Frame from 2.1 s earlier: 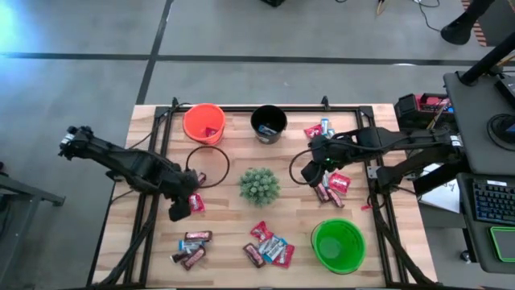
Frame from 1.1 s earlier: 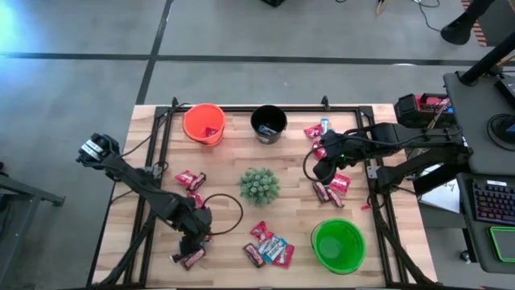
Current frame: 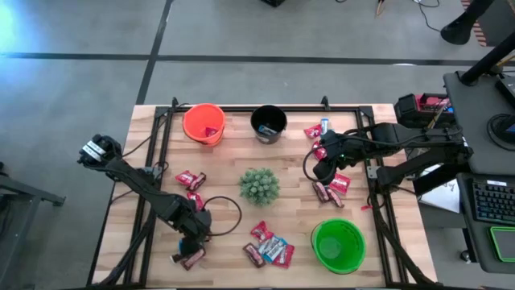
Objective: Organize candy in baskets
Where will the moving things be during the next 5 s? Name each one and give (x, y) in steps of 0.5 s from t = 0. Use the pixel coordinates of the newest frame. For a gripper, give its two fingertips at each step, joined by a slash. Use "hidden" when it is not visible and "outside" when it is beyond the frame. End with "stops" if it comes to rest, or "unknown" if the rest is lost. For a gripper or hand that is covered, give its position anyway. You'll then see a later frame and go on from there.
brown candy bar: (198, 236) (198, 236) (198, 236) (199, 235) (202, 231) (221, 207) (239, 179) (252, 172) (253, 172) (253, 172) (277, 180)
robot's left gripper: (194, 229)/(195, 240) (193, 231)/(194, 242) (191, 231)/(192, 237) (194, 237)/(194, 237) (195, 229)/(195, 229) (218, 203)/(218, 203) (237, 174)/(237, 174) (248, 168)/(248, 168) (250, 168)/(250, 168) (251, 167)/(251, 169) (247, 168)/(248, 177)
robot's right gripper: (315, 169)/(320, 163) (315, 169)/(320, 163) (315, 169)/(320, 163) (315, 169)/(320, 162) (314, 169)/(320, 162) (297, 173)/(300, 167) (274, 172)/(276, 165) (258, 174)/(260, 167) (252, 174)/(255, 167) (254, 172)/(254, 171) (281, 180)/(281, 180)

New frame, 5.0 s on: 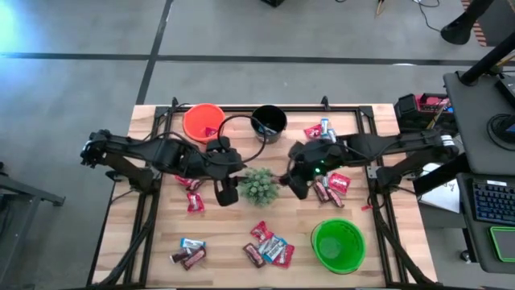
brown candy bar: (277, 180) (312, 209) (334, 231) (331, 241) (324, 247) stops
robot's left gripper: (247, 168)/(248, 177) (241, 171)/(242, 180) (241, 176)/(241, 185) (243, 177)/(243, 187) (241, 184)/(241, 193) (238, 186)/(238, 194) stops
robot's right gripper: (281, 180)/(281, 180) (317, 209)/(317, 209) (340, 234)/(340, 234) (341, 240)/(343, 235) (327, 240)/(329, 230) (301, 238)/(301, 228) (283, 242)/(282, 232) (281, 247)/(279, 237) (277, 248)/(274, 239) (277, 249)/(274, 239) (283, 253)/(280, 243)

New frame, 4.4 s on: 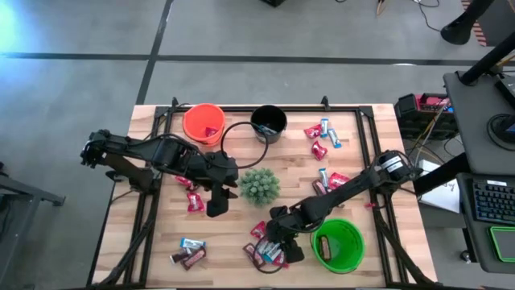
blue and white candy bar: (275, 250) (275, 250) (275, 250) (275, 250) (275, 250) (275, 251) (273, 251) (271, 234) (267, 197) (264, 160) (265, 130)
robot's left gripper: (237, 187)/(237, 196) (237, 187)/(237, 196) (237, 187)/(237, 196) (237, 187)/(237, 196) (237, 187)/(237, 196) (237, 187)/(237, 196) (237, 187)/(237, 196) (236, 187)/(237, 196) (230, 187)/(230, 196) (224, 185)/(224, 194) (220, 184)/(219, 193)
robot's right gripper: (277, 249)/(274, 239) (283, 253)/(279, 244) (284, 252)/(281, 242) (284, 251)/(281, 242) (280, 251)/(277, 242) (280, 253)/(276, 244) (278, 250)/(277, 248) (279, 245)/(279, 245) (272, 217)/(272, 217) (267, 166)/(267, 166) (270, 128)/(270, 128)

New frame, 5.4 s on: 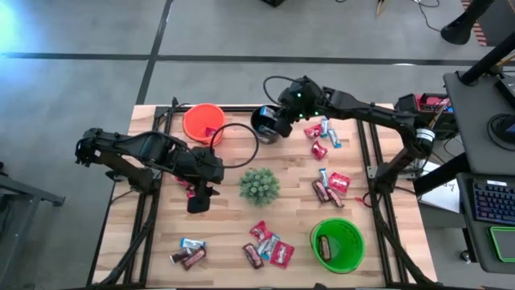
robot's left gripper: (220, 184)/(219, 193) (221, 183)/(221, 192) (221, 177)/(221, 186) (220, 170)/(220, 179) (215, 160)/(215, 170) (210, 159)/(211, 168) stops
robot's right gripper: (274, 115)/(274, 115) (273, 108)/(273, 108) (273, 111)/(276, 108) (292, 113)/(295, 109) (319, 111)/(322, 107) (329, 117)/(333, 115) (336, 136)/(340, 134) (334, 140)/(336, 138) (332, 137)/(338, 133) (320, 140)/(327, 135) (320, 146)/(326, 140)

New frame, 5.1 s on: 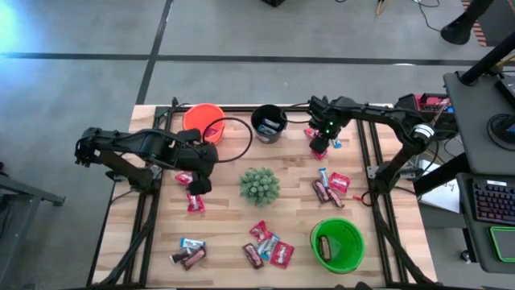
red candy packet: (319, 150) (319, 150) (319, 150) (318, 150) (318, 150) (315, 142) (311, 132) (292, 125) (272, 106) (250, 87) (237, 84)
robot's left gripper: (210, 159)/(212, 168) (209, 158)/(212, 167) (208, 158)/(211, 167) (208, 158)/(211, 167) (206, 157)/(209, 165) (200, 150)/(204, 158) (193, 142)/(197, 150) (188, 139)/(192, 147) (178, 120)/(183, 129) (166, 99)/(174, 105) (157, 91)/(166, 96)
robot's right gripper: (321, 145)/(326, 138) (319, 146)/(324, 139) (318, 150)/(323, 144) (318, 153)/(322, 148) (320, 155)/(320, 155) (310, 140)/(310, 140) (300, 127)/(300, 126) (291, 128)/(291, 127) (271, 108)/(272, 107) (250, 89)/(250, 89) (233, 86)/(233, 86)

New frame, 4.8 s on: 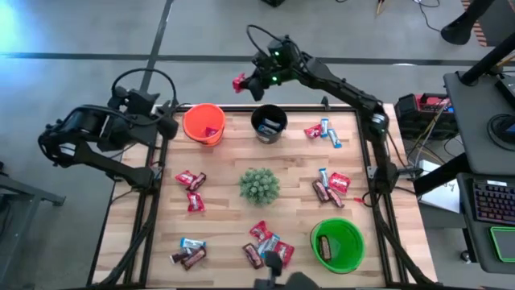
red candy packet: (239, 83) (234, 85) (229, 92) (223, 107) (217, 122) (213, 127) stops
robot's left gripper: (161, 95)/(170, 100) (154, 88)/(163, 92) (155, 87)/(163, 91) (161, 94)/(171, 103) (177, 109)/(183, 118) (199, 121)/(202, 132) (205, 123)/(208, 135) (206, 122)/(209, 134) (211, 123)/(212, 134) (214, 125)/(214, 125) (212, 125)/(212, 125)
robot's right gripper: (239, 86)/(239, 85) (232, 90)/(232, 90) (231, 90)/(231, 90) (223, 102)/(223, 102) (216, 126)/(216, 126) (211, 130)/(211, 130) (209, 127)/(209, 127) (210, 129)/(210, 128) stops

